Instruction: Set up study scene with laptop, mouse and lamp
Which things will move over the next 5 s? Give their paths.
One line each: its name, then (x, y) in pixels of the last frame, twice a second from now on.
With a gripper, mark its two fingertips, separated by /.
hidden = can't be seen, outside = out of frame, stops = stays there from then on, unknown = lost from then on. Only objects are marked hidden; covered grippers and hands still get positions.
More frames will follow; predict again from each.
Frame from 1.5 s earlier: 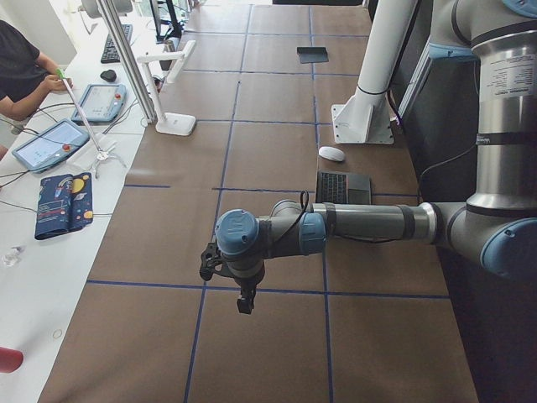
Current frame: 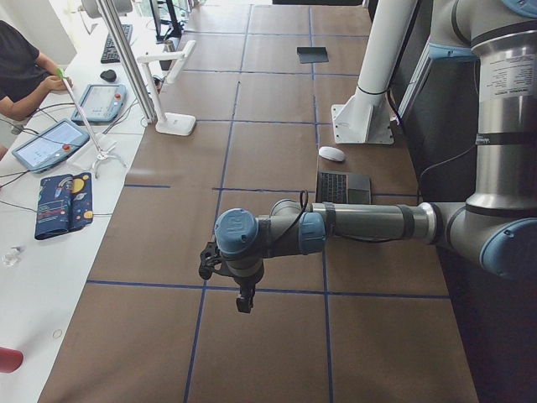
robot's left gripper: (250, 304)/(257, 272) (247, 285)/(250, 254) (257, 250)/(251, 221) (277, 216)/(263, 191) (301, 185)/(282, 166) (312, 171)/(288, 158) (317, 169)/(292, 160) (316, 164)/(291, 158) (322, 165)/(297, 161) (331, 168)/(307, 165) (334, 171)/(315, 170)

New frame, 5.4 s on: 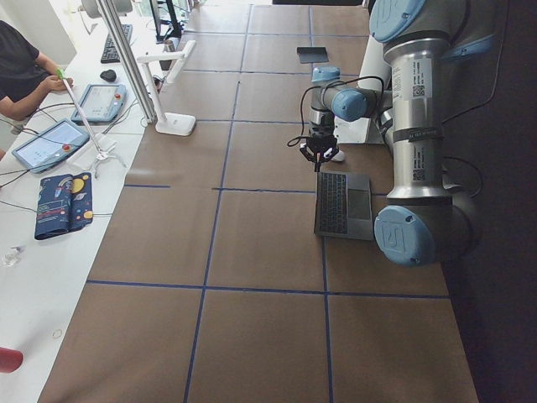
grey laptop: (341, 204) (322, 202) (303, 200) (278, 178) (253, 156) (246, 141) (250, 129) (253, 121) stops
robot's left gripper: (319, 171)/(315, 171) (305, 171)/(304, 171) (284, 164)/(283, 163) (247, 147)/(246, 146) (227, 121)/(226, 121) (225, 97)/(224, 97) (232, 89)/(231, 89) (233, 91)/(232, 91) (240, 86)/(225, 84) (250, 84)/(230, 78) (268, 94)/(250, 84)

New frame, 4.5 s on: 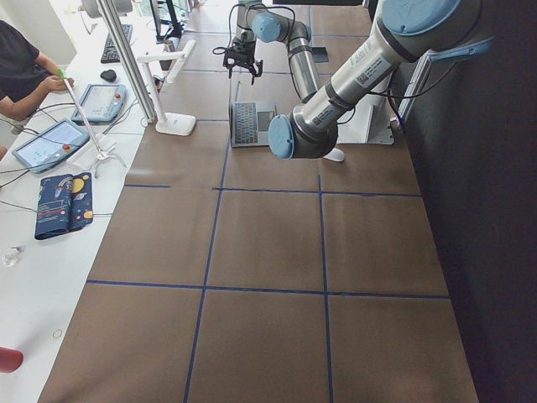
black mouse pad: (312, 55) hidden hidden hidden hidden hidden hidden hidden hidden hidden (288, 79)
robot's left gripper: (252, 85)/(231, 79) (270, 95)/(252, 84) (283, 100)/(268, 87) (287, 98)/(273, 84) (290, 98)/(276, 84) (291, 99)/(277, 85) (292, 99)/(278, 85) (292, 99)/(278, 85) (292, 99)/(278, 85) (292, 101)/(278, 88) (293, 105)/(278, 91)
robot's right gripper: outside (267, 10)/(269, 4) (277, 29)/(279, 23) (296, 40)/(297, 33) (307, 49)/(307, 41) (310, 51)/(310, 42) (311, 51)/(311, 43) (312, 50)/(312, 47) (311, 49)/(311, 48) (302, 52)/(302, 52) (292, 62)/(292, 62)

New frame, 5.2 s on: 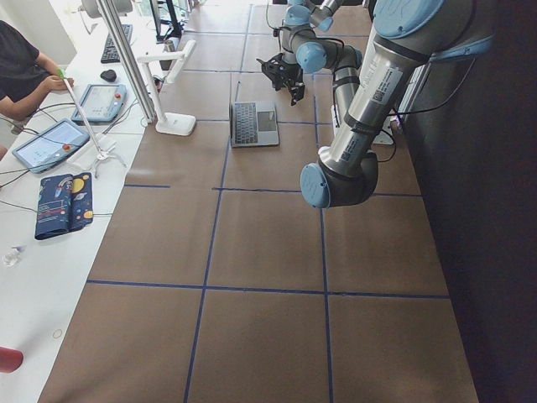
black mouse pad: (288, 79) (273, 86) (262, 90) stops
robot's left gripper: (292, 105)/(278, 91) (292, 105)/(278, 91) (292, 104)/(278, 91) (293, 103)/(279, 90) (293, 103)/(279, 90) (293, 107)/(279, 94) (303, 121)/(293, 108) (317, 138)/(312, 123) (334, 149)/(331, 133) (337, 156)/(335, 142) (336, 163)/(334, 148)
robot's right gripper: (288, 68)/(287, 68) (273, 80)/(273, 80) (261, 84)/(261, 84) (261, 83)/(261, 83) (261, 83)/(261, 82) (259, 83)/(261, 78) (254, 76)/(256, 69) (248, 64)/(250, 56) (249, 48)/(249, 38) (250, 44)/(250, 34) (250, 44)/(250, 33)

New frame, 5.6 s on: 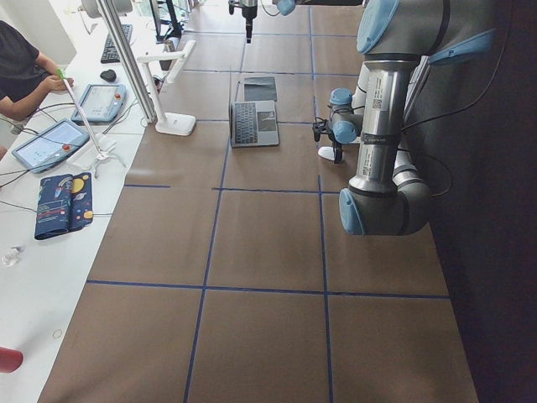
white mouse: (331, 154) (329, 152) (323, 144) (308, 125) (291, 104) (275, 87) (267, 85) (259, 82) (258, 85) stops
robot's left gripper: (336, 163)/(334, 148) (336, 159)/(334, 149) (332, 154)/(330, 144) (318, 134)/(317, 124) (298, 111)/(297, 102) (278, 91)/(277, 82) (270, 86)/(269, 77) (264, 90)/(264, 81) (263, 93)/(262, 84) (262, 94)/(262, 81) (258, 91)/(256, 78)
robot's right gripper: (249, 43)/(249, 33) (249, 43)/(249, 33) (249, 42)/(249, 32) (249, 41)/(249, 31) (250, 31)/(249, 22) (254, 21)/(252, 12) (256, 18)/(255, 9) stops

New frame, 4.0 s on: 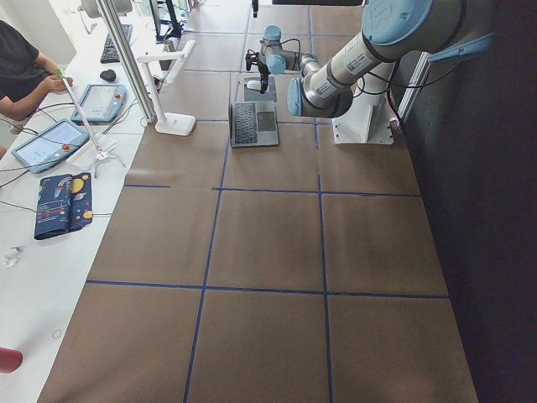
robot's left gripper: (263, 93)/(262, 84) (262, 93)/(261, 80) (258, 92)/(256, 78) (265, 102)/(263, 88) (274, 115)/(274, 100) (268, 143)/(272, 127) (254, 184)/(261, 165) (237, 244)/(245, 220) (236, 289)/(240, 259) (243, 306)/(246, 275) (243, 307)/(246, 276)
robot's right gripper: (256, 17)/(255, 8) (256, 17)/(255, 8) (255, 16)/(254, 7) (256, 15)/(255, 6) (258, 15)/(258, 6) (262, 14)/(262, 5) (273, 5)/outside (277, 0)/outside stops

